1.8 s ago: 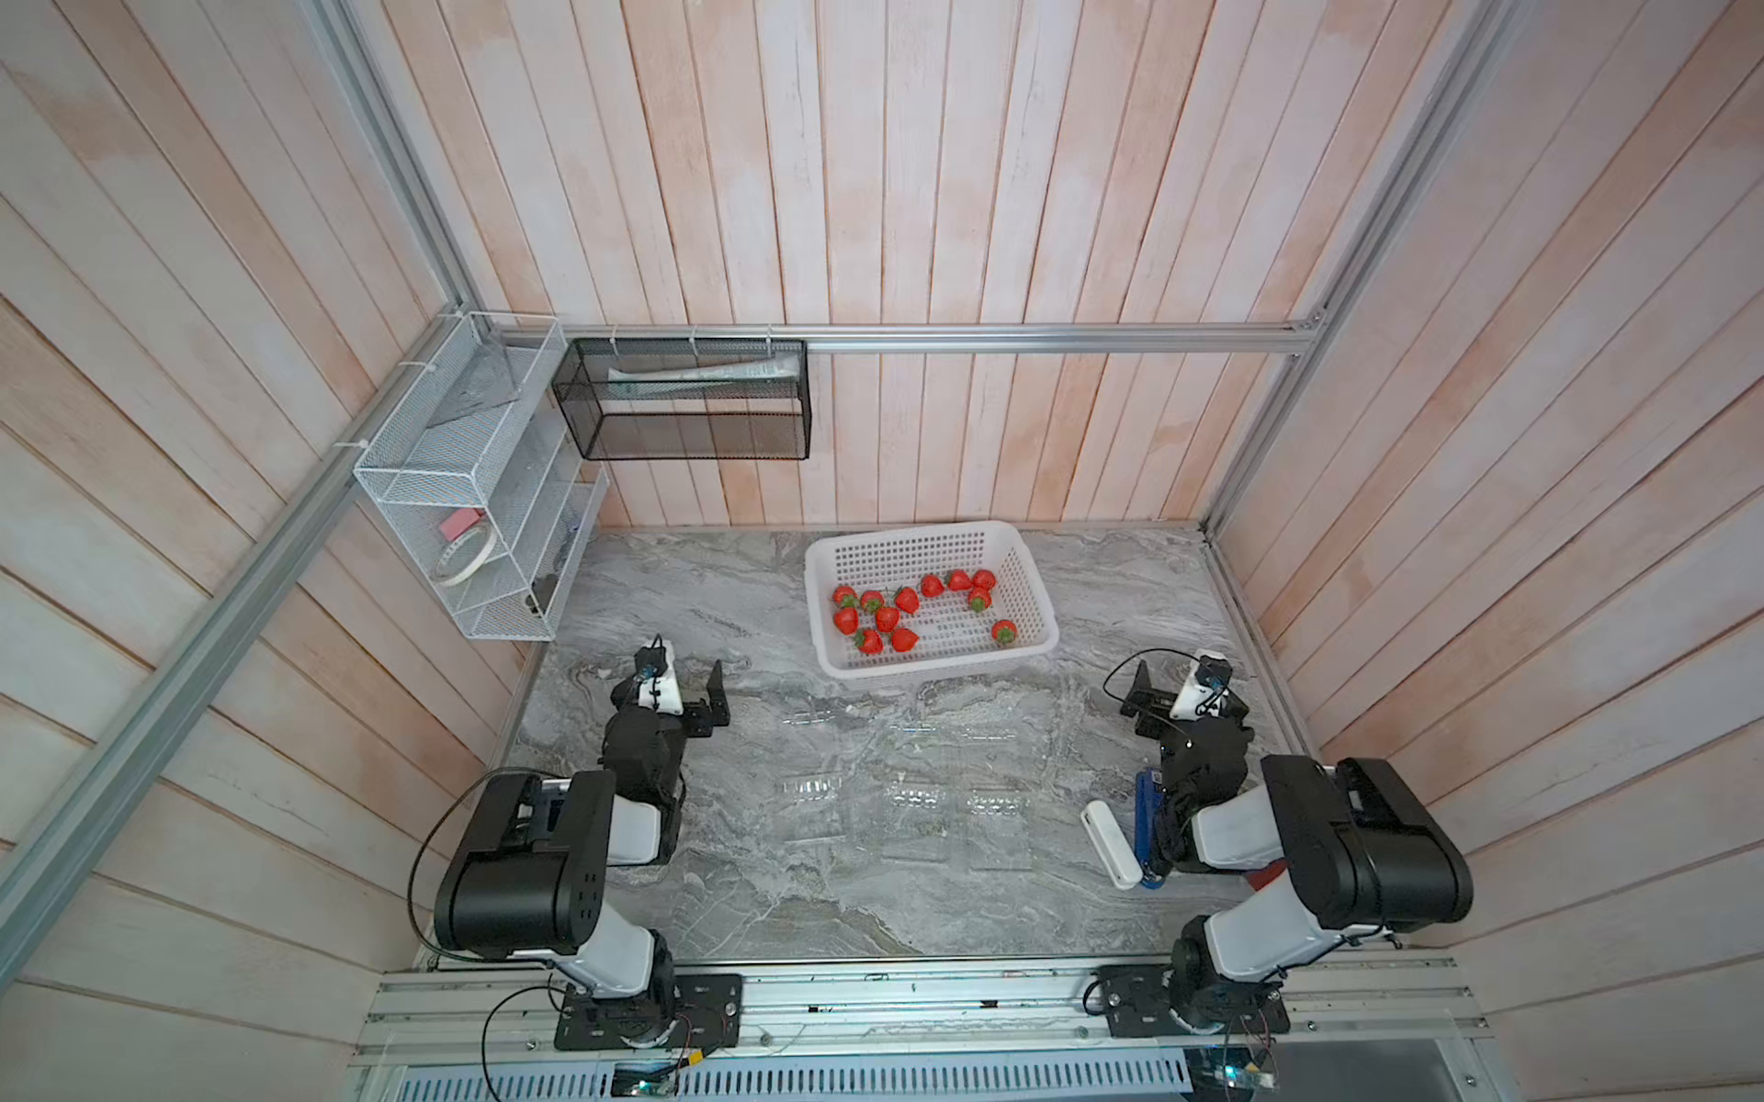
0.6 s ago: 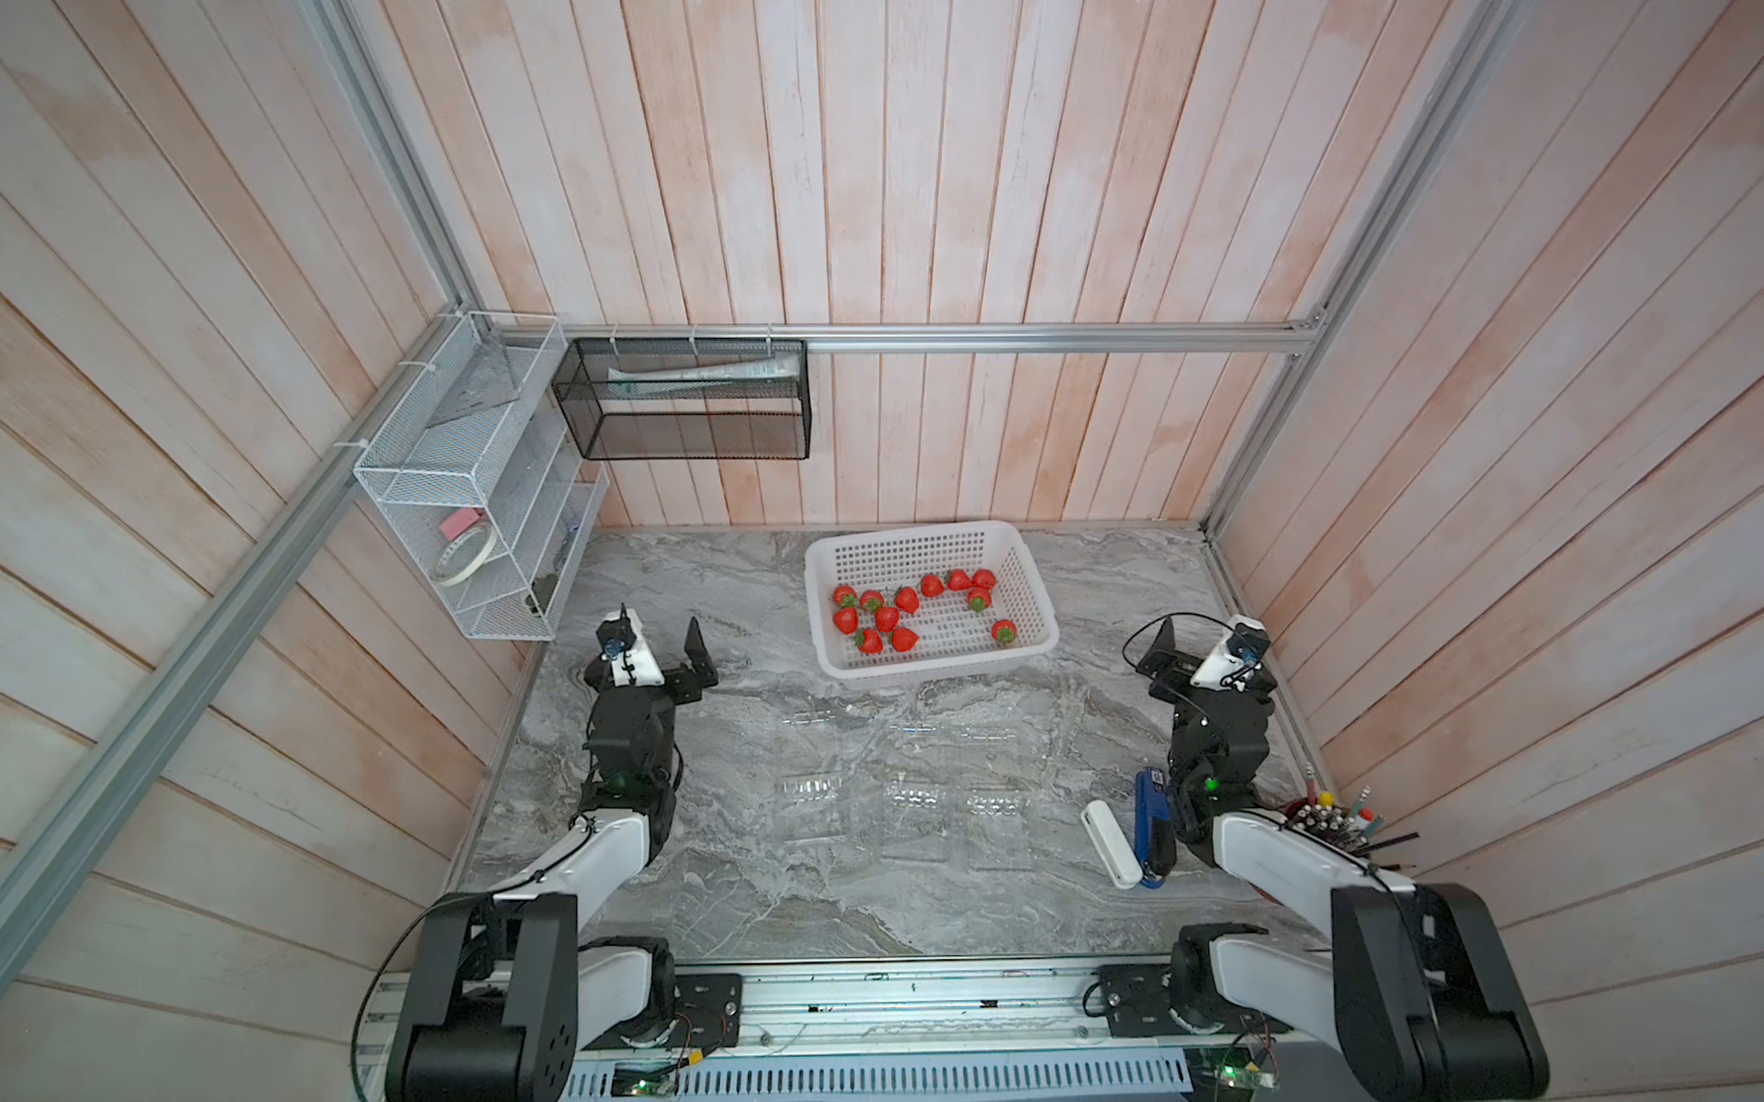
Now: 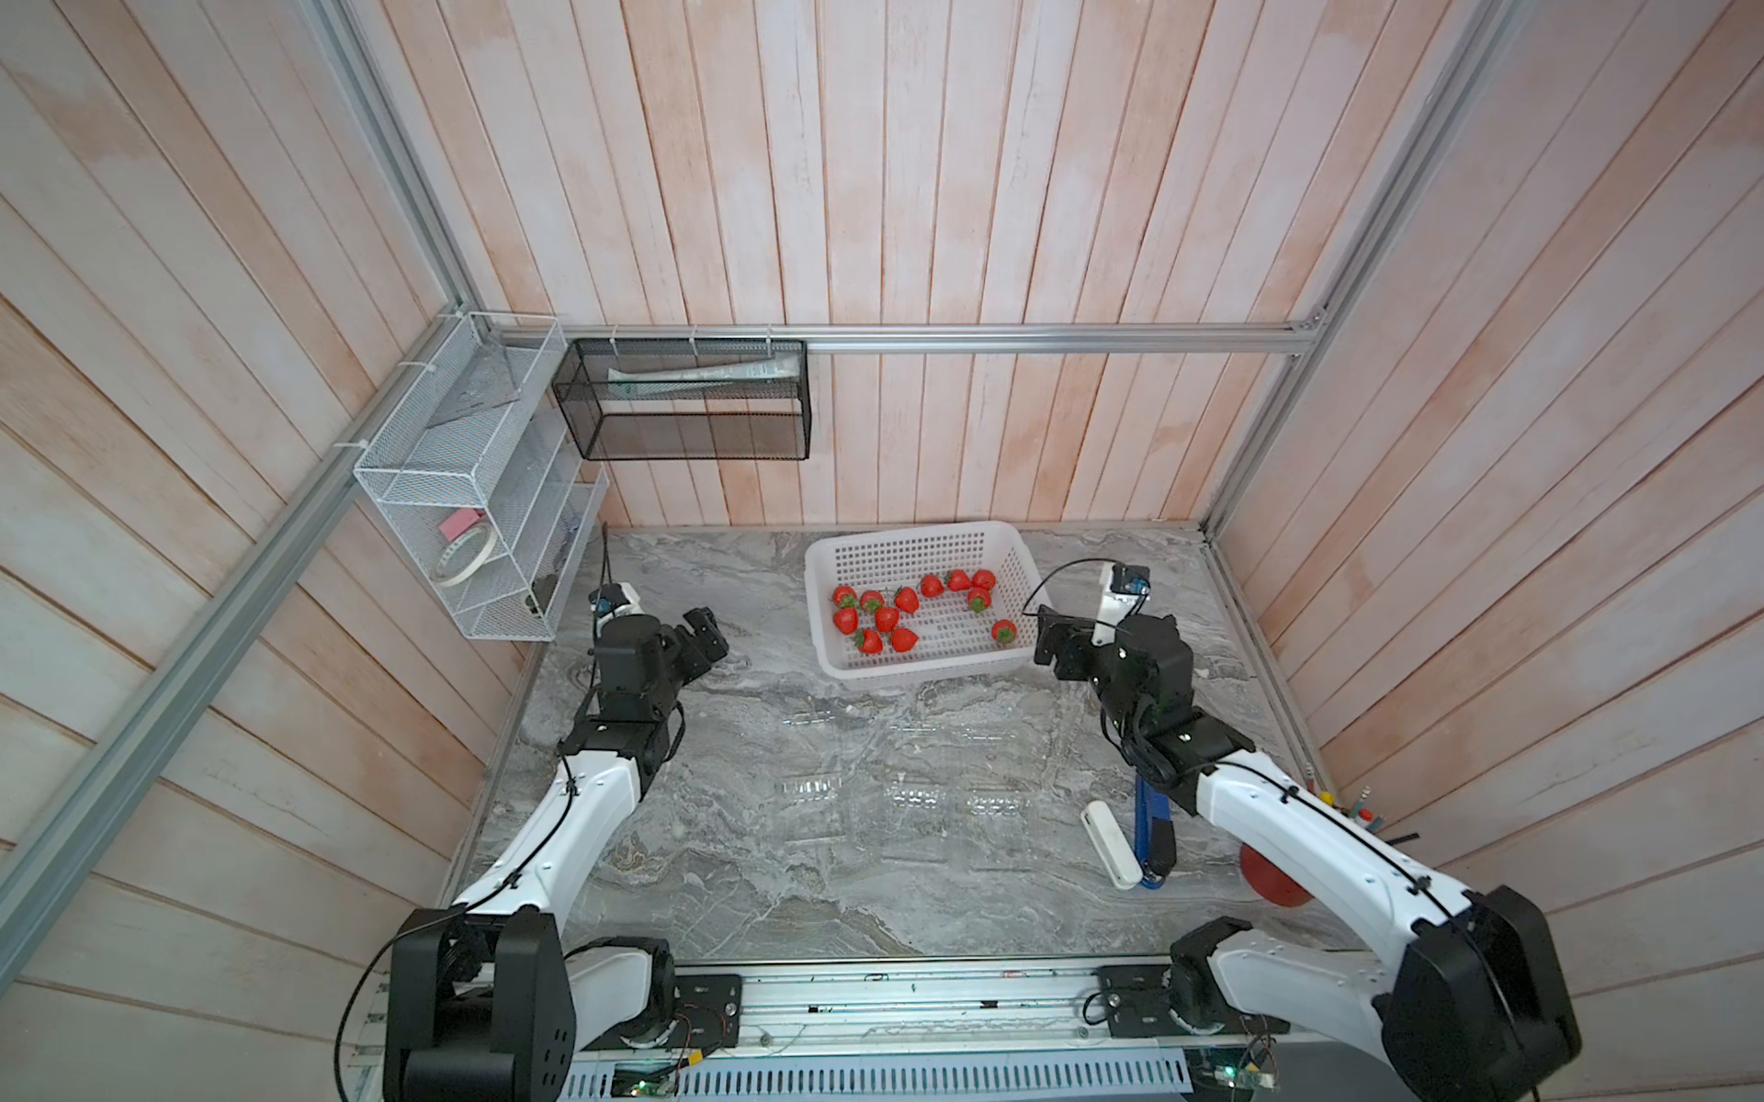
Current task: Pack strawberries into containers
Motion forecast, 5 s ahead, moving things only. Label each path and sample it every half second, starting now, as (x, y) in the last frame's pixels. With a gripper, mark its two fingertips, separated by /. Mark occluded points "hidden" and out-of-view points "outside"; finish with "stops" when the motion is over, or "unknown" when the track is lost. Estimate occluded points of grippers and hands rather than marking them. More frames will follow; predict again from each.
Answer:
red strawberry: (956, 579) (956, 579) (956, 579) (956, 579) (955, 583) (940, 609) (930, 623) stops
robot's left gripper: (655, 646)/(710, 614) (745, 632)/(800, 611) (786, 627)/(839, 613) (799, 638)/(853, 627) (800, 643)/(854, 632) (803, 642)/(854, 632) (805, 641)/(856, 631) (805, 641)/(856, 632) (805, 641)/(856, 632) (801, 642)/(853, 633) (783, 641)/(838, 631)
robot's right gripper: (1044, 608)/(1108, 612) (970, 560)/(1015, 558) (960, 555)/(991, 557) (962, 567)/(995, 568) (961, 566)/(992, 566) (939, 585)/(967, 585) (930, 583)/(966, 583) (935, 566)/(968, 569) stops

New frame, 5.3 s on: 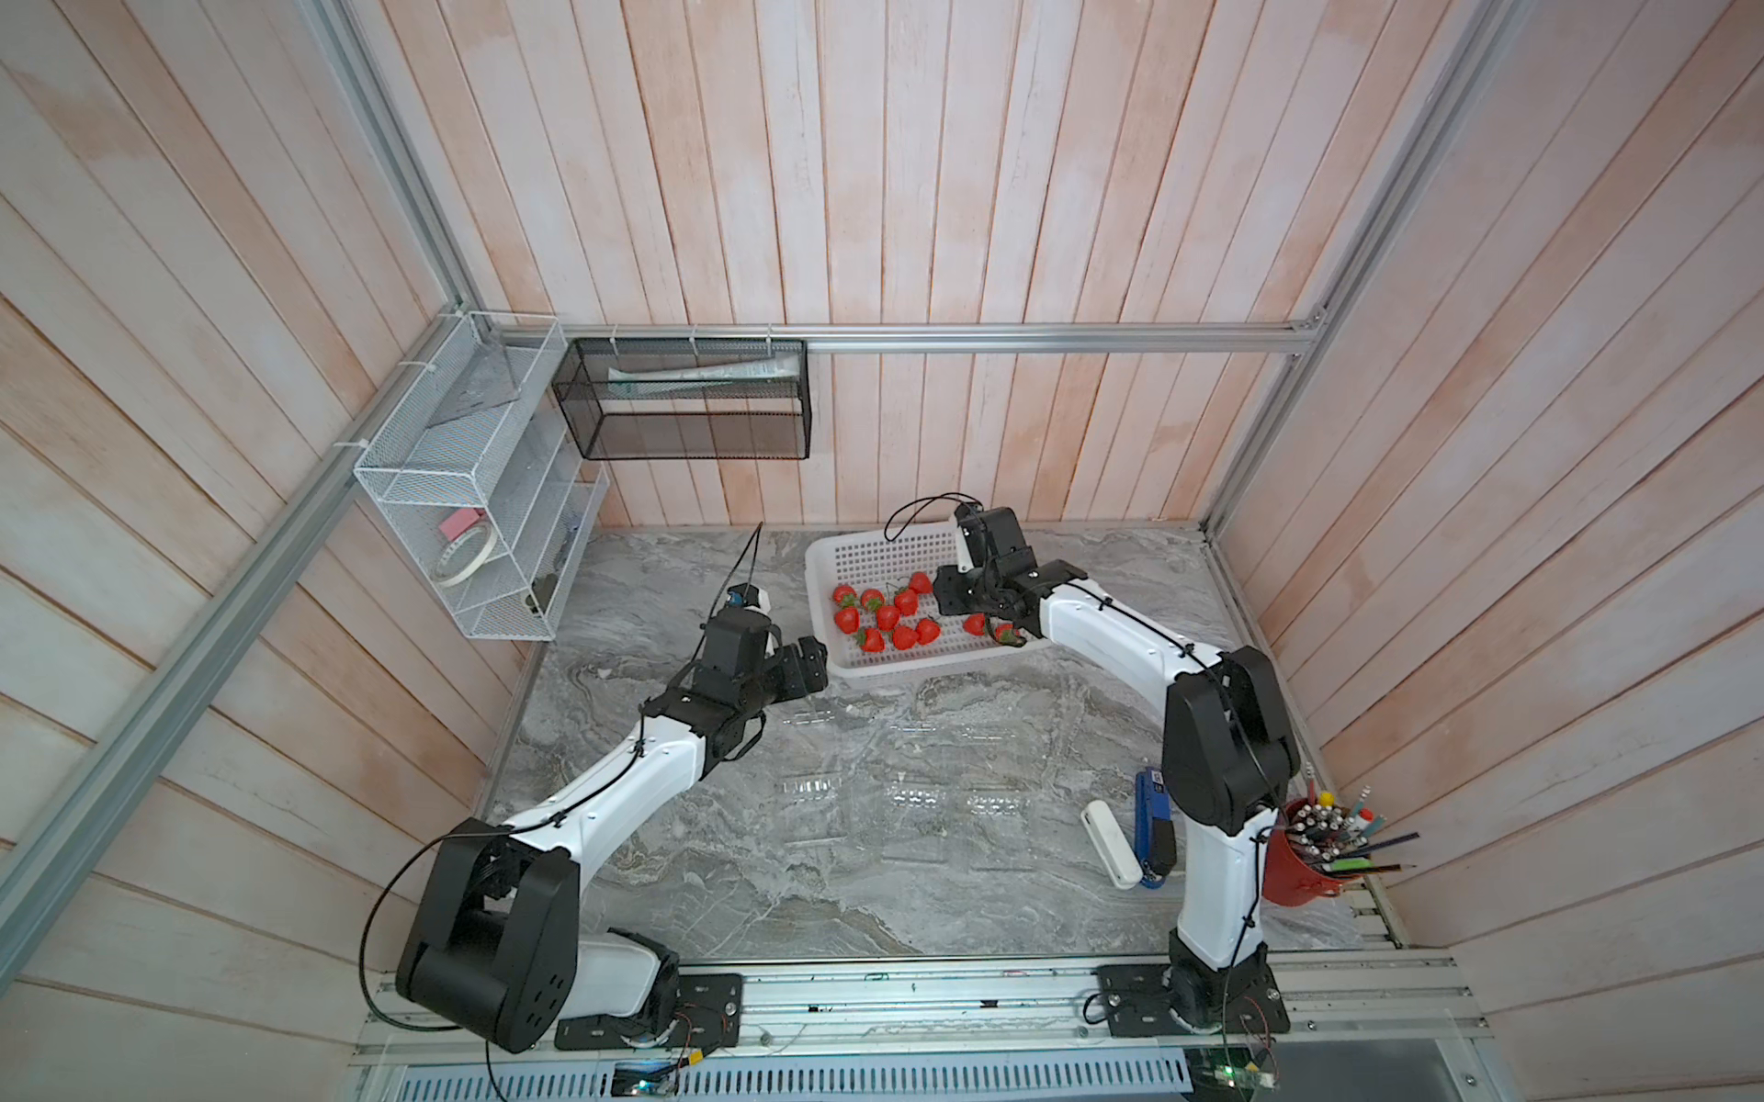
robot's left gripper: (769, 664)/(824, 652) (760, 673)/(817, 660) (754, 671)/(813, 656) (756, 673)/(816, 656) (776, 651)/(835, 637) (797, 646)/(848, 635) stops
robot's right gripper: (934, 588)/(957, 586) (884, 698)/(908, 685) (905, 824)/(926, 809) (899, 833)/(930, 810) (907, 669)/(943, 658) (923, 571)/(955, 570) (917, 627)/(949, 621) (911, 629)/(942, 625) (919, 642)/(940, 638) (921, 638)/(935, 636) (911, 603)/(942, 598)

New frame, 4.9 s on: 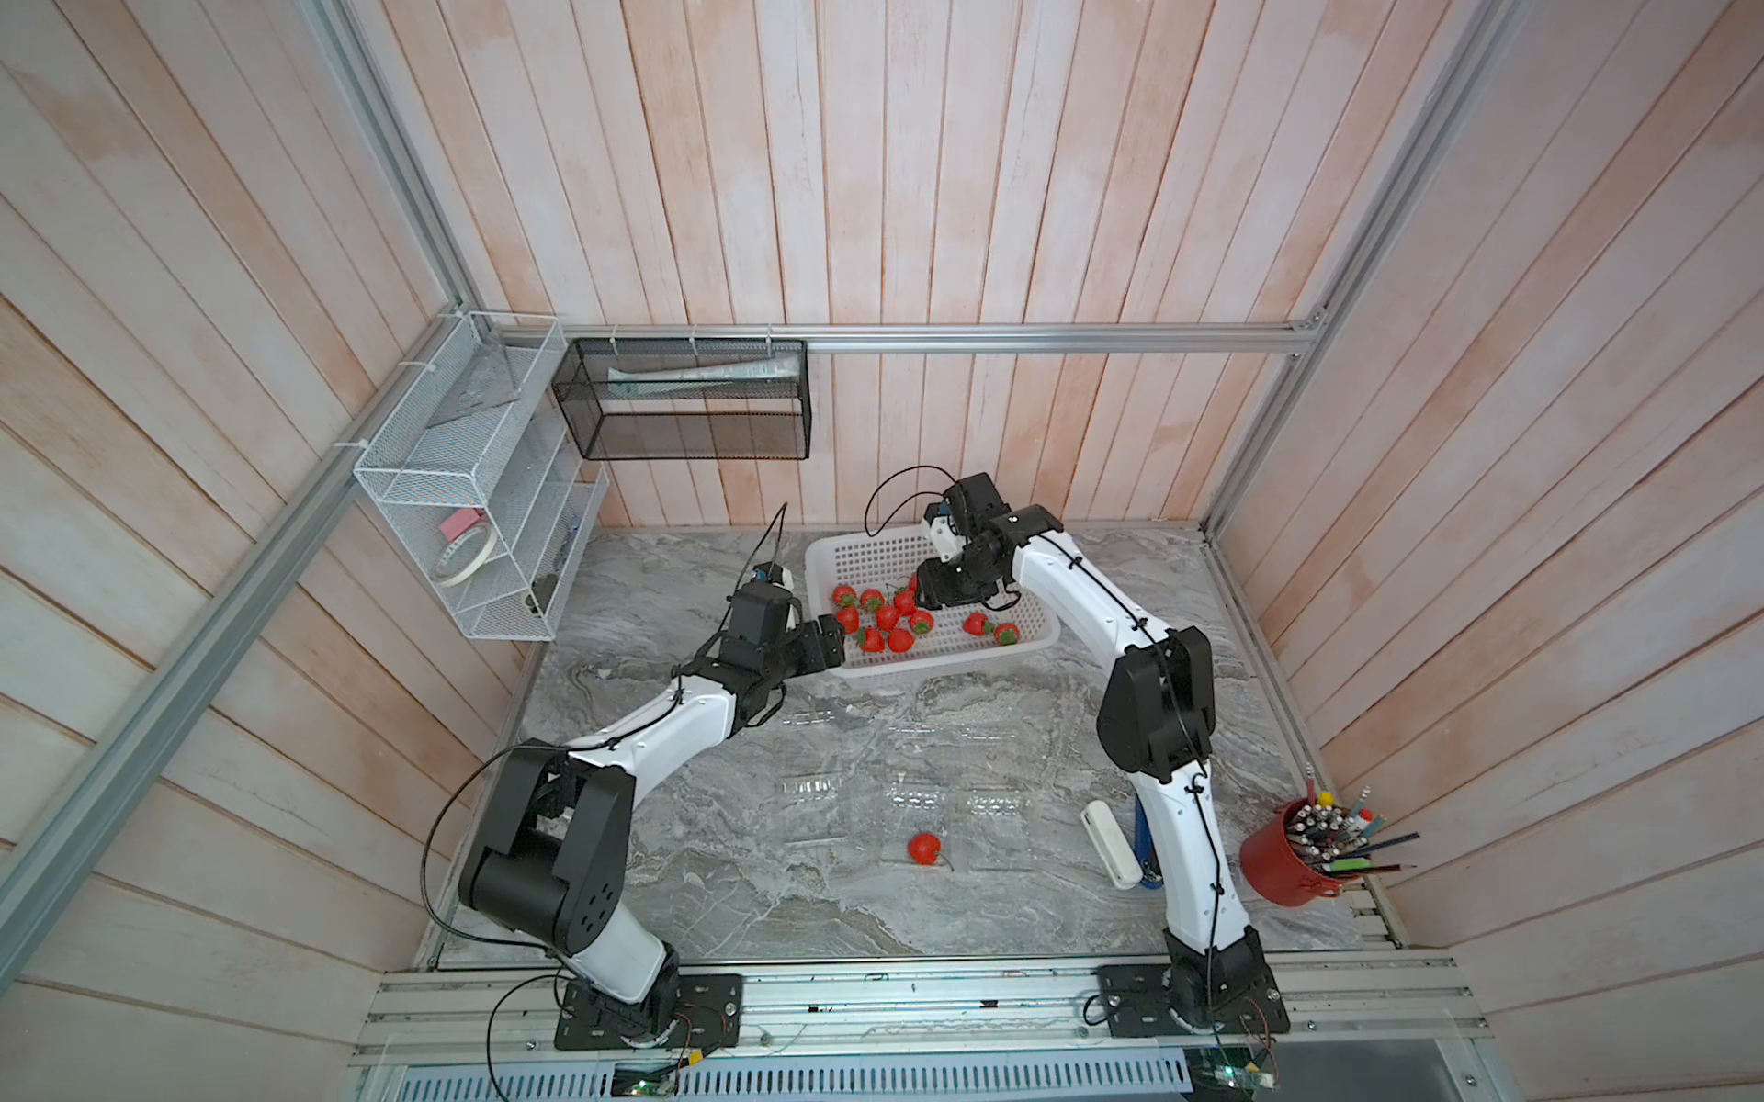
red strawberry: (921, 623) (921, 623) (921, 623) hidden hidden hidden hidden (901, 818) stops
robot's right gripper: (915, 602)/(943, 597) (906, 618)/(932, 613) (908, 619)/(933, 616) (915, 620)/(935, 618) (919, 608)/(940, 605) (906, 632)/(928, 625) (885, 777)/(905, 766) (881, 810)/(909, 793) (889, 675)/(918, 663) (907, 573)/(938, 568) (893, 626)/(922, 619)

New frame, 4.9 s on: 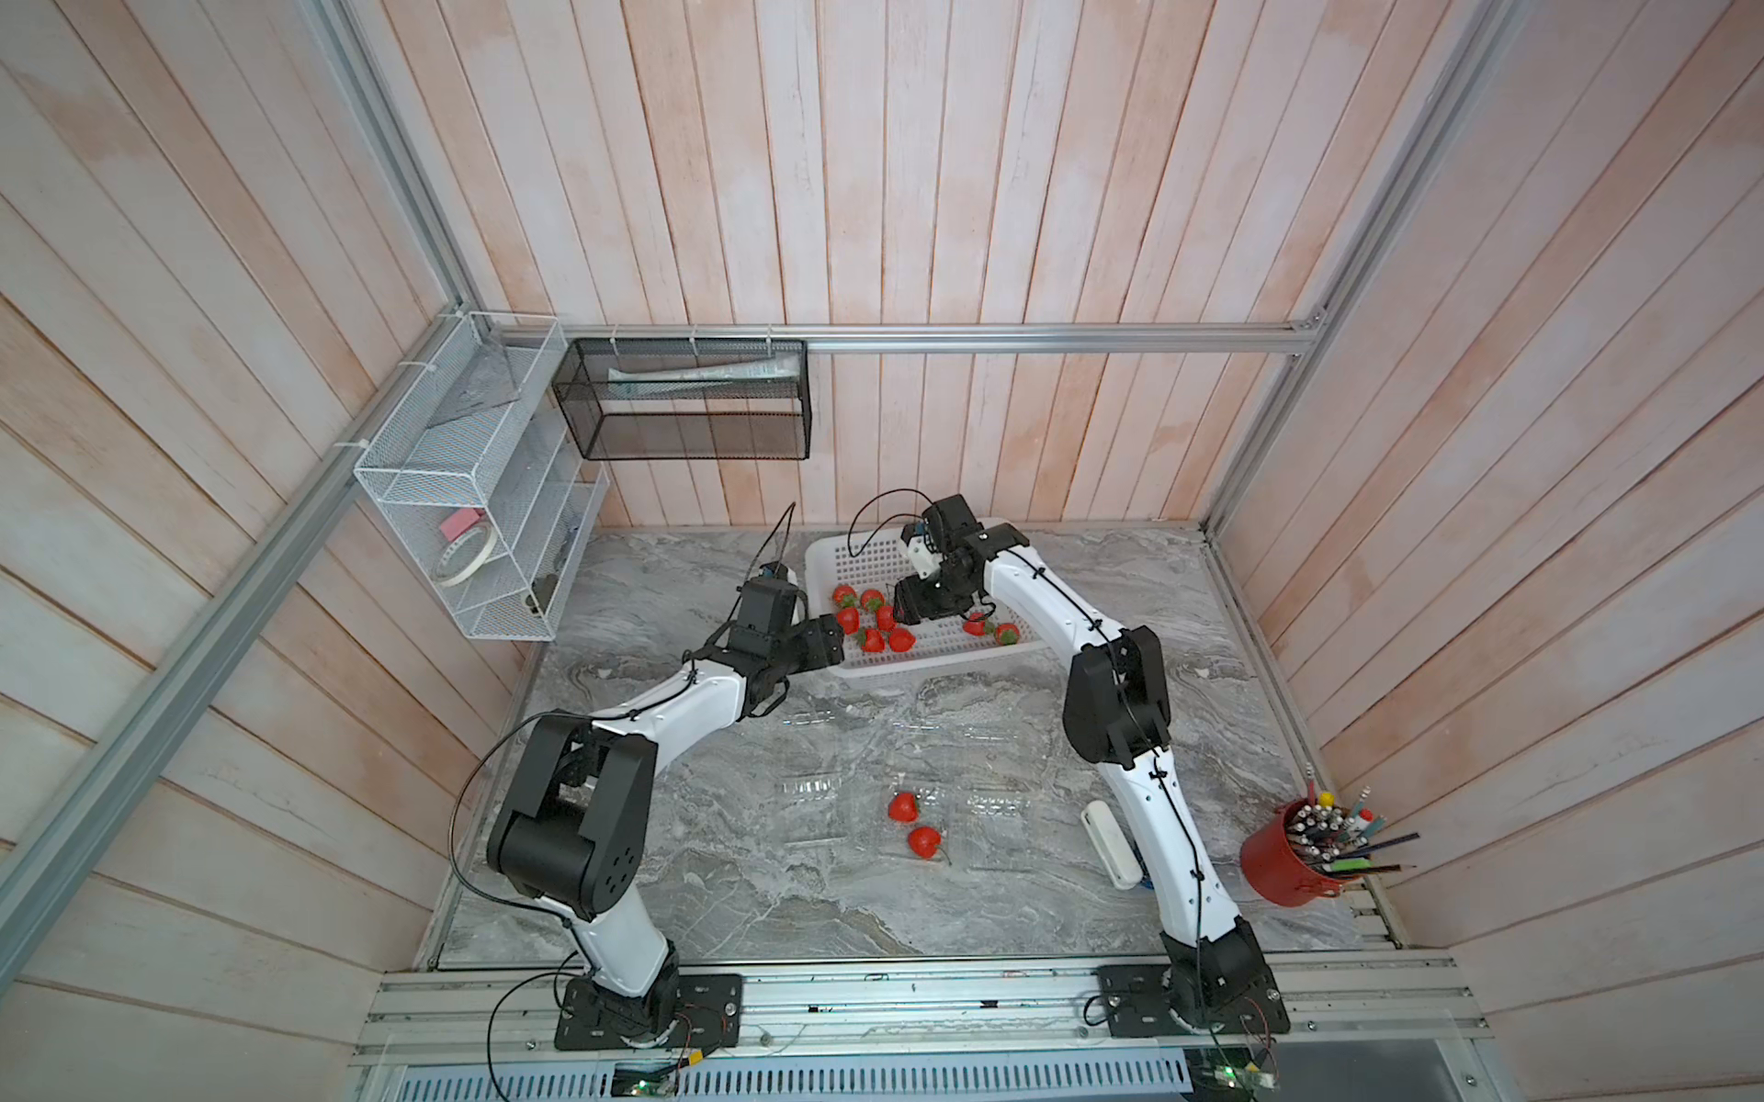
red strawberry: (899, 639) (927, 649) (932, 647) hidden hidden (937, 617) (938, 691) (938, 781) (934, 809) stops
robot's right gripper: (893, 619)/(922, 612) (880, 639)/(909, 630) (902, 657)/(934, 643) (919, 658)/(950, 645) (921, 666)/(943, 657) (918, 641)/(938, 634) (921, 618)/(944, 609) (924, 794)/(944, 786) (912, 817)/(932, 810) (901, 786)/(932, 773) (959, 587)/(996, 583)

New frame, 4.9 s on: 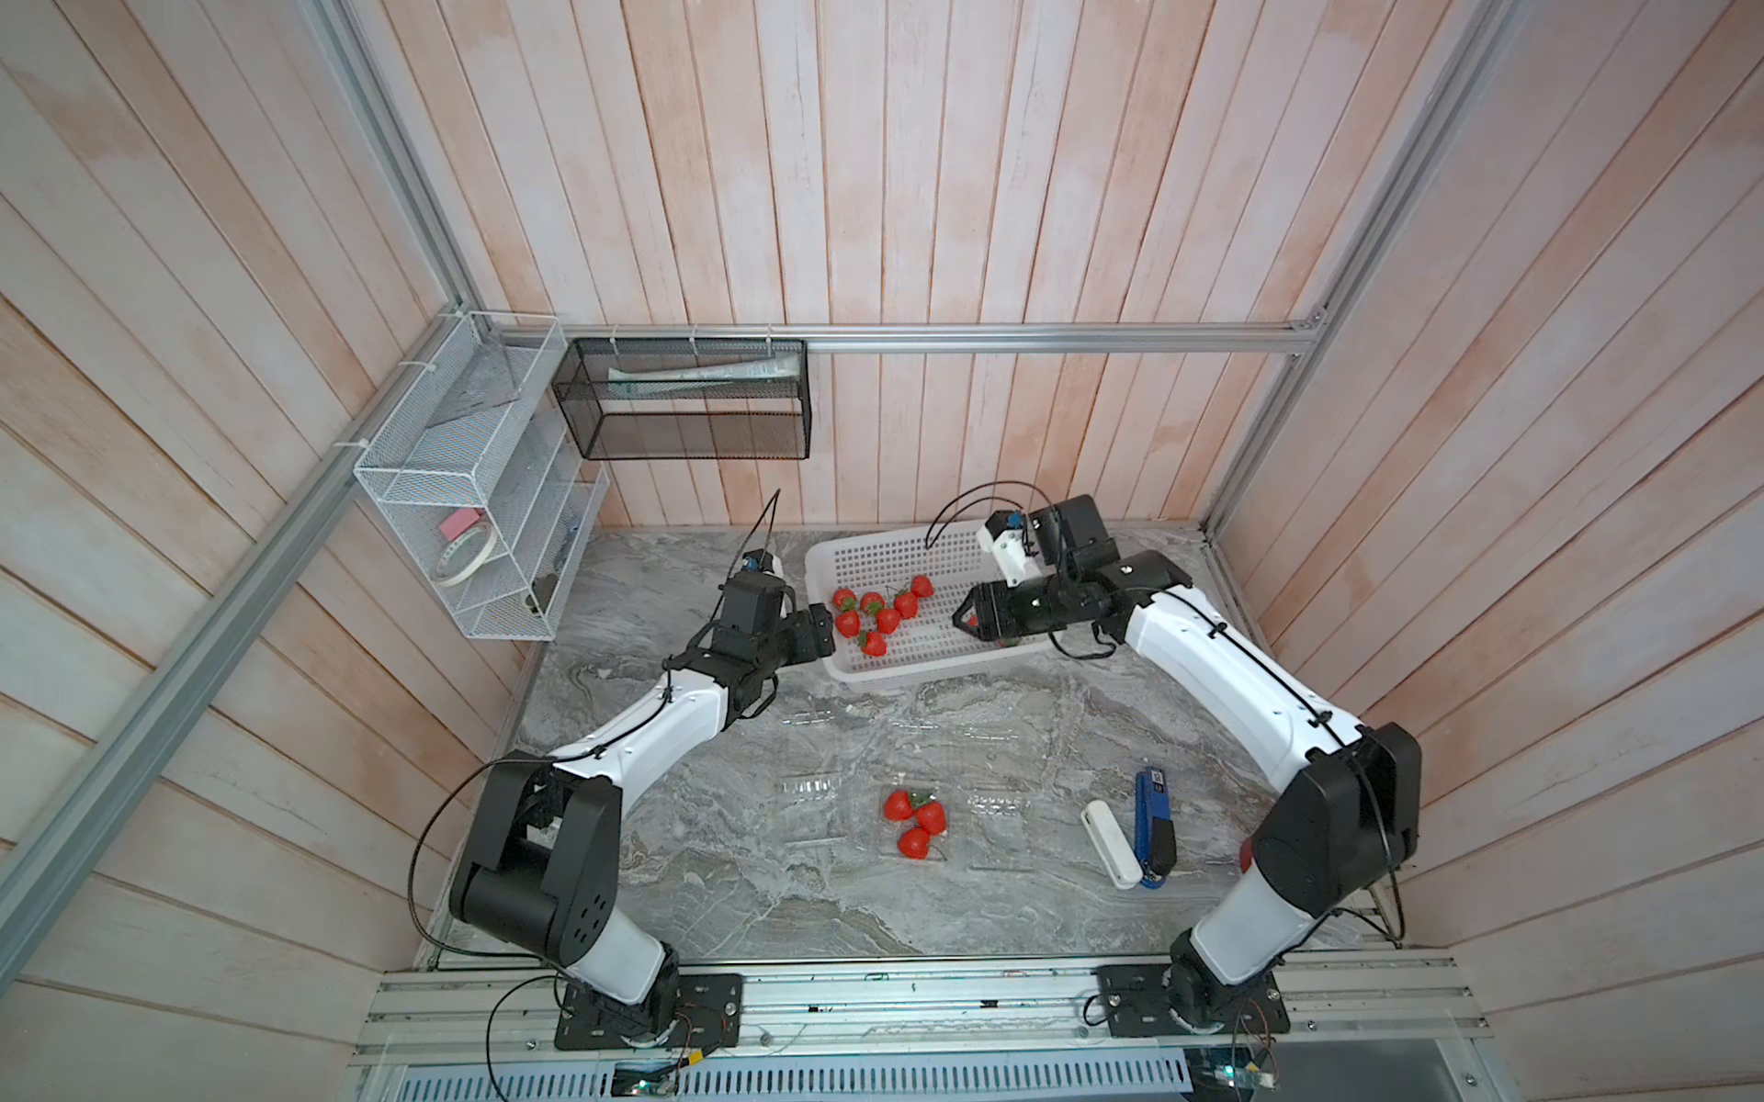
red strawberry: (976, 625) (976, 625) (976, 625) hidden hidden hidden (904, 782) (898, 802) (889, 832) stops
robot's left gripper: (776, 629)/(830, 619) (780, 634)/(833, 624) (780, 635)/(834, 625) (781, 634)/(835, 624) (781, 634)/(834, 624) (774, 634)/(828, 624) (769, 647)/(823, 632) (740, 661)/(792, 638) (736, 663)/(788, 639) (750, 663)/(802, 645) (766, 691)/(818, 680)
robot's right gripper: (954, 620)/(985, 615) (954, 611)/(990, 605) (959, 627)/(992, 622) (966, 632)/(990, 628) (958, 625)/(978, 622) (926, 615)/(948, 609) (895, 749)/(916, 737) (885, 830)/(905, 817) (880, 841)/(909, 820) (921, 773)/(932, 769) (946, 795)/(952, 794)

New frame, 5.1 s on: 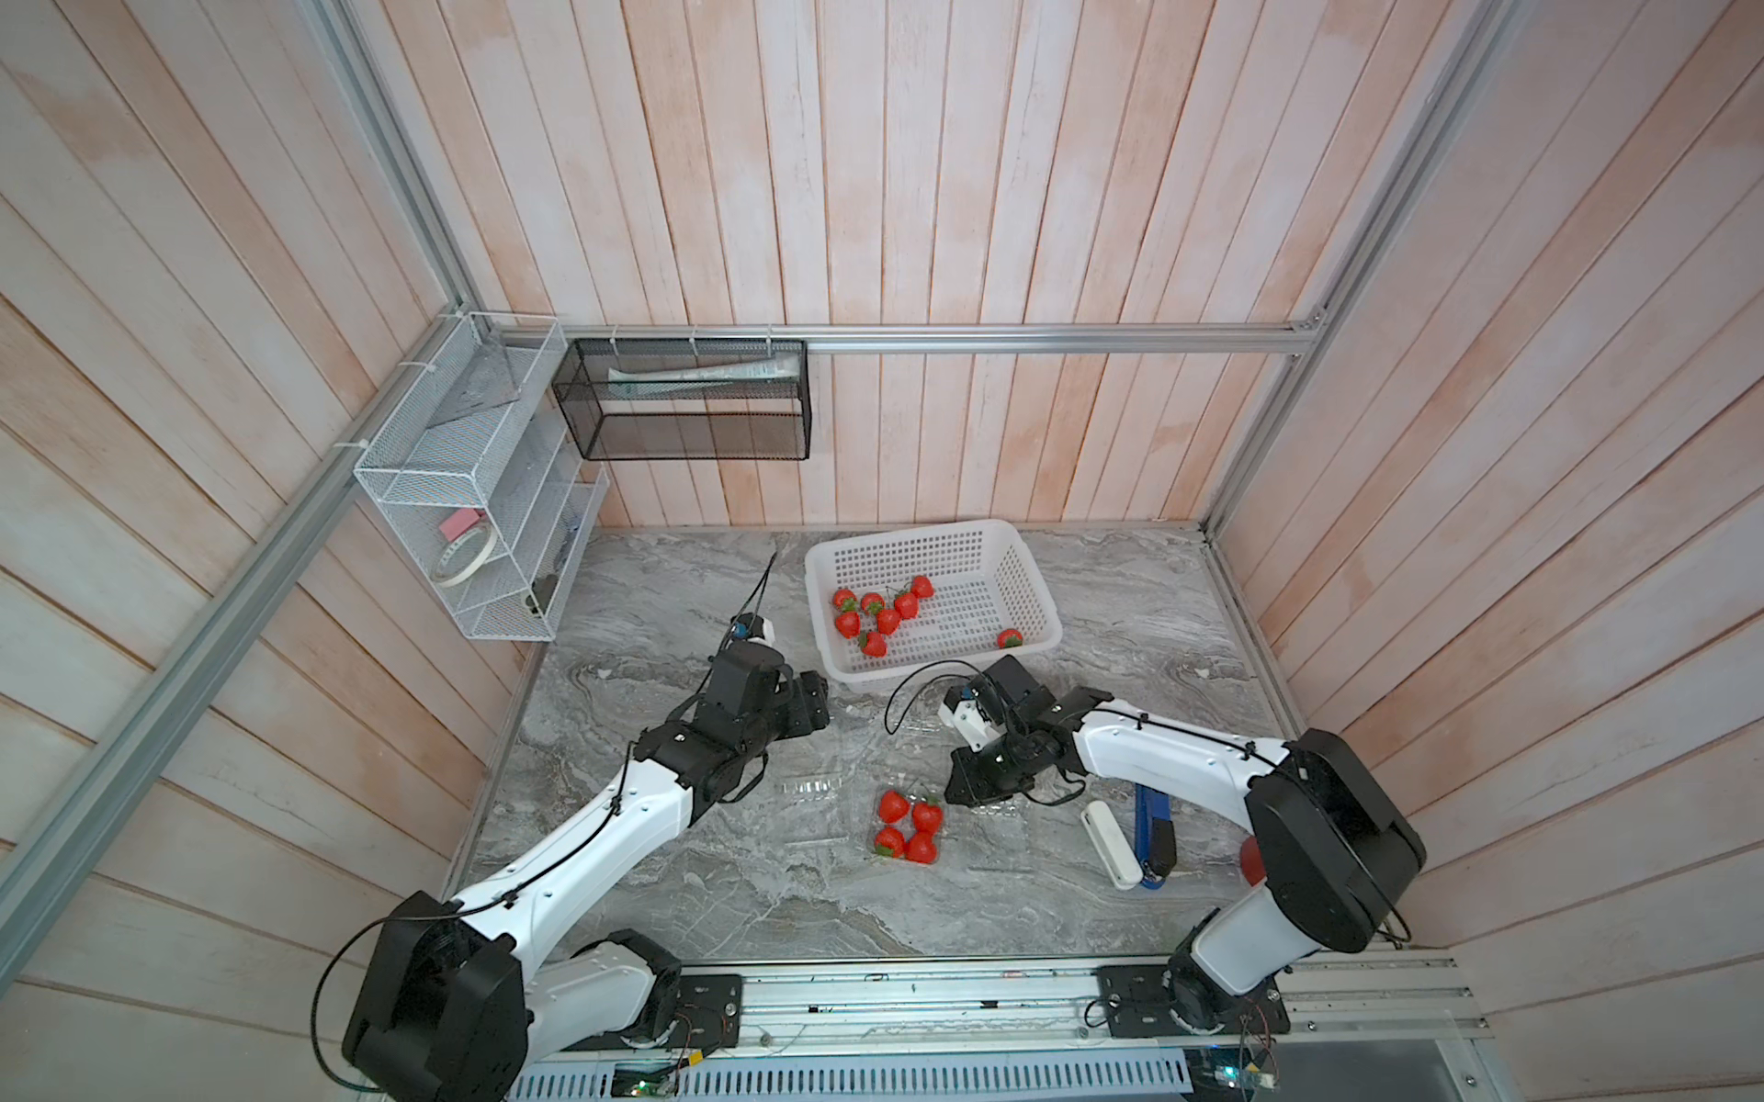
robot's left gripper: (771, 695)/(824, 685) (778, 703)/(831, 694) (779, 707)/(832, 699) (795, 707)/(848, 701) (822, 736)/(873, 735) stops
robot's right gripper: (947, 797)/(953, 796) (955, 795)/(961, 794) (950, 784)/(958, 782) (947, 747)/(968, 747) (939, 744)/(958, 746) (937, 745)/(958, 746) (960, 769)/(971, 768) (970, 835)/(992, 833) (963, 838)/(978, 836) (962, 835)/(967, 835) (945, 806)/(950, 805)

